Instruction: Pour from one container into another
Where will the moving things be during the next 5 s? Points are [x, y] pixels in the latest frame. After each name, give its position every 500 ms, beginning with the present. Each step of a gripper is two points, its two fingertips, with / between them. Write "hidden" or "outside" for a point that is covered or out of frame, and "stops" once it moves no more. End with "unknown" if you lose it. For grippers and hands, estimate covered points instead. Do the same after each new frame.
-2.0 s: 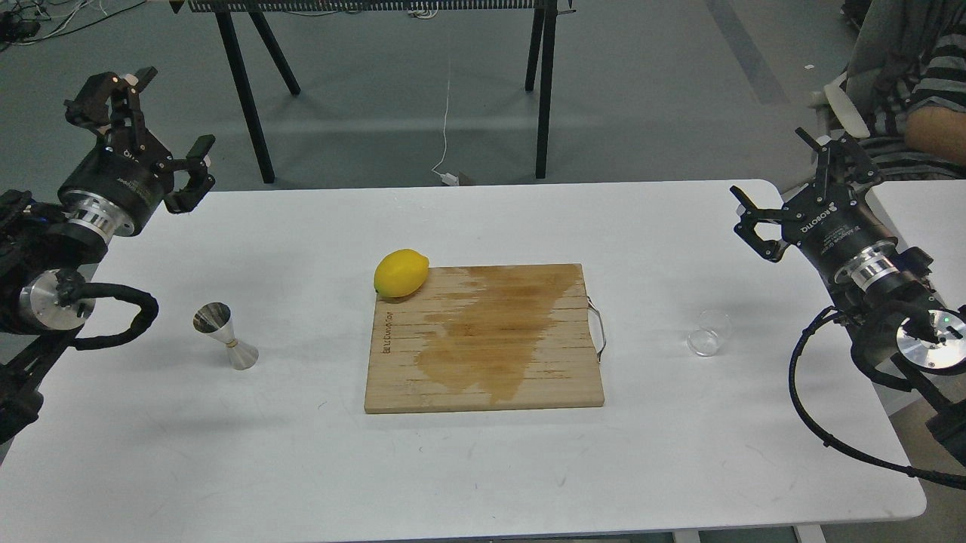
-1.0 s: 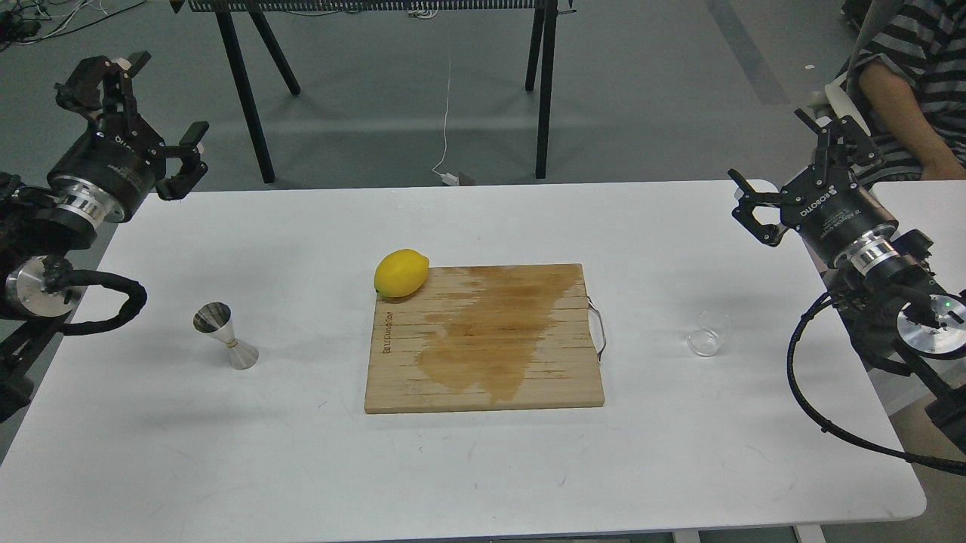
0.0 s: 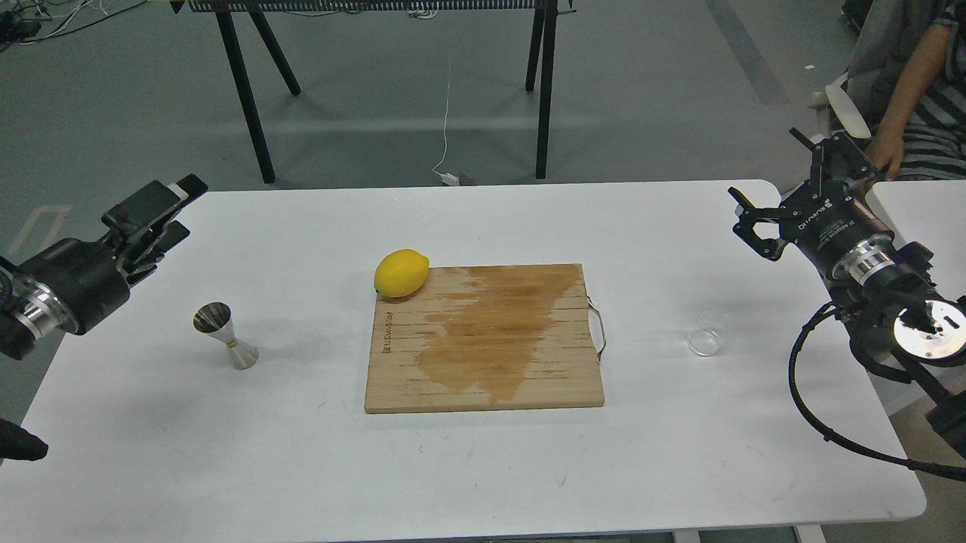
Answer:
steel jigger: [226, 335] [226, 335] [226, 335] [226, 335] [226, 335] [226, 335] [226, 335] [221, 332] [219, 324] [252, 272] [336, 232]
robot's left gripper: [200, 187]/[182, 226] [223, 289]/[168, 282] [219, 321]/[161, 309] [224, 343]/[166, 330] [217, 349]/[159, 343] [238, 342]/[182, 337] [247, 334]/[196, 332] [239, 331]/[220, 330] [231, 325]/[231, 325] [253, 274]/[253, 274] [358, 231]/[358, 231]
robot's right gripper: [794, 132]/[737, 186] [788, 139]/[733, 192] [789, 140]/[734, 194] [788, 141]/[734, 195] [775, 147]/[723, 201] [778, 146]/[726, 201] [779, 147]/[726, 201] [779, 147]/[726, 201] [779, 147]/[726, 201] [782, 147]/[730, 202] [807, 150]/[757, 206]

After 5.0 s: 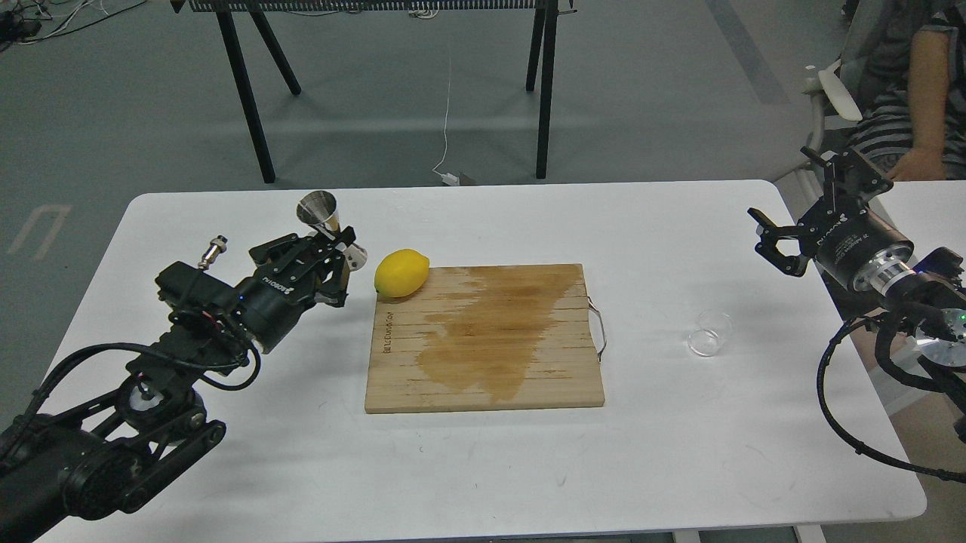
steel jigger: [332, 231] [454, 253] [490, 289] [494, 300] [490, 298] [488, 306] stops
robot's left gripper: [352, 232]/[352, 232] [470, 258]/[470, 258] [503, 294]/[503, 294] [513, 309]/[513, 309] [499, 303]/[496, 300] [508, 318]/[490, 300] [517, 336]/[480, 297] [522, 339]/[483, 298] [473, 328]/[435, 287] [393, 267]/[347, 233] [251, 139]/[201, 146]
robot's right gripper: [807, 150]/[756, 206] [817, 149]/[766, 204] [821, 145]/[769, 200] [819, 145]/[768, 201] [819, 146]/[768, 201] [818, 146]/[767, 202] [817, 147]/[767, 202] [817, 146]/[766, 202] [817, 145]/[766, 201] [816, 143]/[765, 199] [820, 135]/[768, 191]

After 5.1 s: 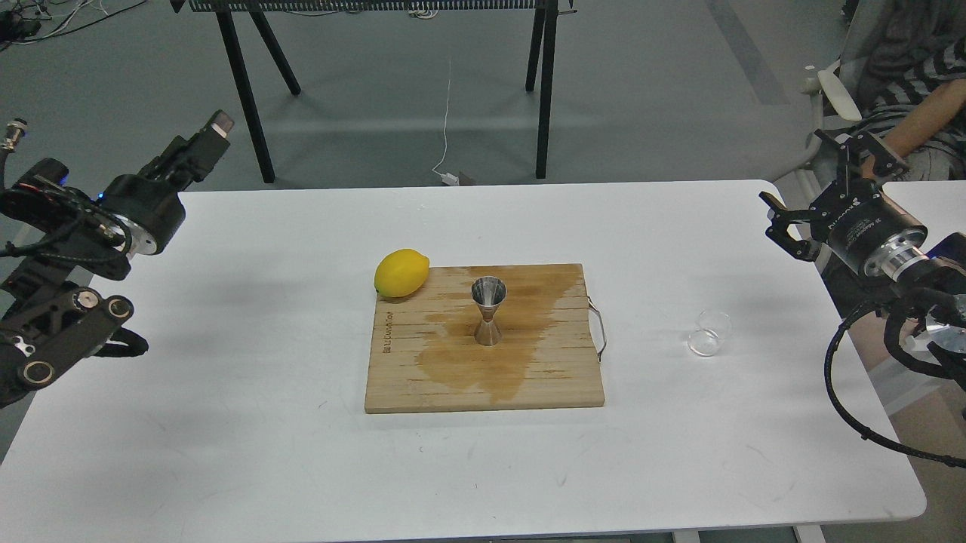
robot's left gripper: [224, 116]/[187, 140] [175, 67]/[197, 127] [152, 74]/[193, 136] [149, 72]/[191, 134] [137, 71]/[180, 134] [130, 69]/[173, 132] [123, 67]/[166, 130] stops
robot's right gripper: [821, 133]/[768, 190] [814, 127]/[762, 185] [784, 144]/[787, 204] [823, 262]/[882, 275] [840, 215]/[847, 272] [890, 220]/[826, 278] [858, 316]/[792, 352] [816, 356]/[751, 380] [788, 340]/[722, 352] [778, 326]/[712, 330] [782, 338]/[716, 340]

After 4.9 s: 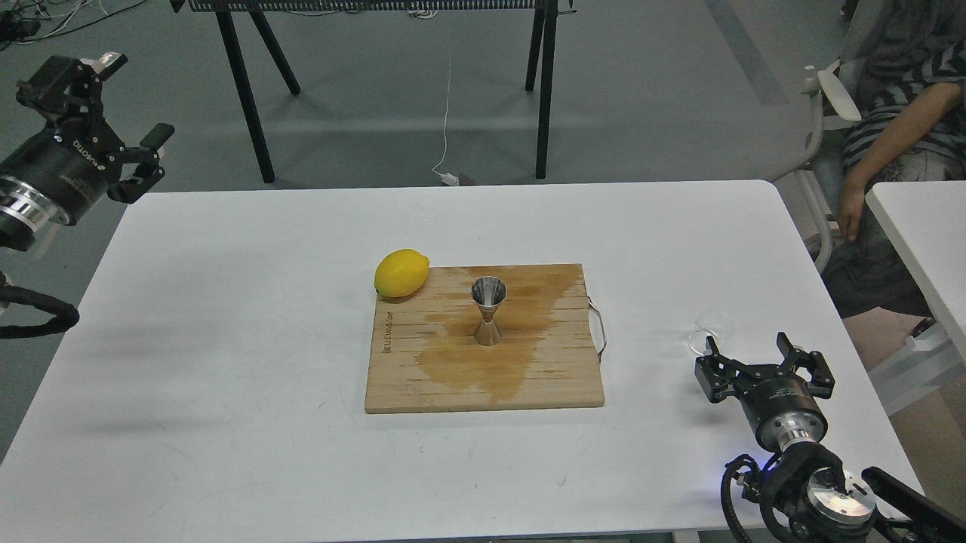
small clear glass cup: [708, 333] [708, 333] [708, 333] [704, 334] [700, 333] [695, 328] [689, 322] [657, 278] [620, 228] [562, 204] [538, 220]
robot's left gripper: [122, 60]/[165, 125] [122, 60]/[165, 124] [122, 60]/[165, 124] [118, 58]/[162, 123] [119, 59]/[162, 124] [118, 59]/[161, 123] [119, 57]/[162, 122] [119, 57]/[162, 122] [117, 54]/[161, 120] [111, 48]/[157, 114] [103, 44]/[149, 110]
robot's right gripper: [781, 338]/[715, 340] [771, 338]/[707, 341] [750, 331]/[688, 335] [725, 326]/[667, 334] [717, 327]/[674, 333] [706, 324]/[684, 328] [698, 316]/[680, 320] [669, 276]/[650, 280] [629, 207]/[611, 216] [571, 191]/[555, 207] [544, 207]/[532, 224]

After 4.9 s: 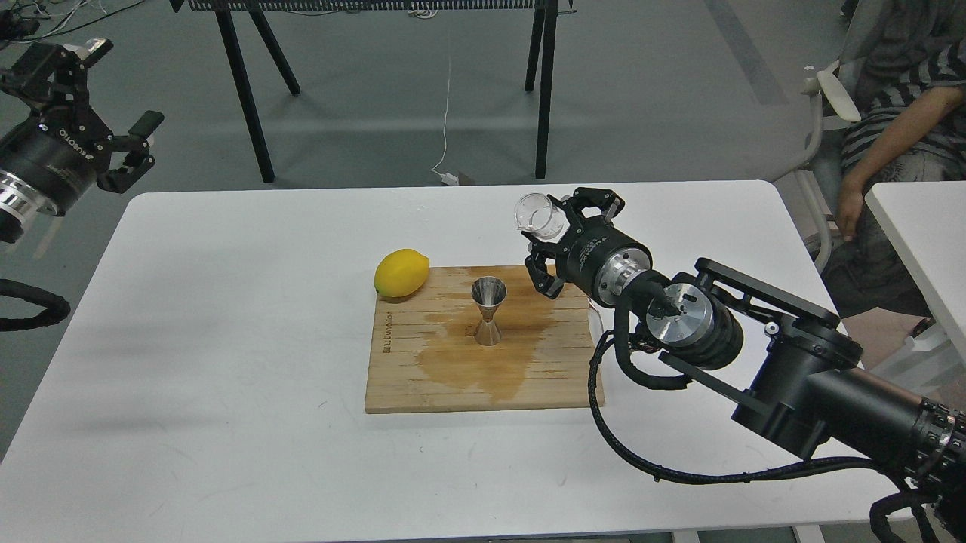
small clear glass cup: [540, 217] [524, 231] [519, 237] [513, 246] [511, 252] [509, 253] [505, 257] [502, 260] [493, 261] stops
robot's left gripper: [106, 45]/[152, 112] [89, 38]/[137, 105] [84, 36]/[132, 104] [84, 36]/[132, 104] [83, 36]/[131, 104] [83, 36]/[131, 104] [78, 34]/[127, 102] [74, 33]/[123, 101] [73, 32]/[122, 101] stops
robot's right gripper: [546, 206]/[533, 223] [529, 217]/[520, 236] [525, 221]/[518, 241] [516, 228]/[511, 249] [515, 233]/[512, 254] [513, 232]/[511, 252] [507, 234]/[508, 254] [504, 237]/[507, 256] [496, 238]/[501, 256] stops

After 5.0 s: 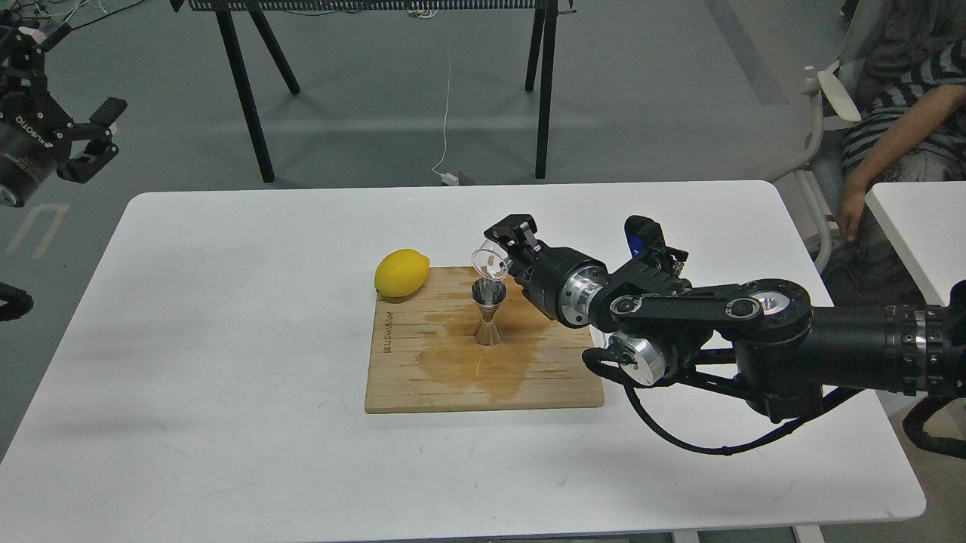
small clear glass cup: [492, 259] [493, 258] [496, 258] [497, 258] [498, 259] [520, 228] [653, 172] [778, 198] [762, 266] [744, 310] [729, 329]
robot's right gripper: [494, 236]/[502, 253] [495, 235]/[503, 251] [496, 233]/[505, 248] [496, 234]/[506, 249] [497, 234]/[506, 250] [524, 202]/[527, 222] [644, 150]/[627, 169] [787, 178]/[763, 189] [768, 260]/[745, 265] [751, 306]/[727, 307] [756, 330]/[698, 334]

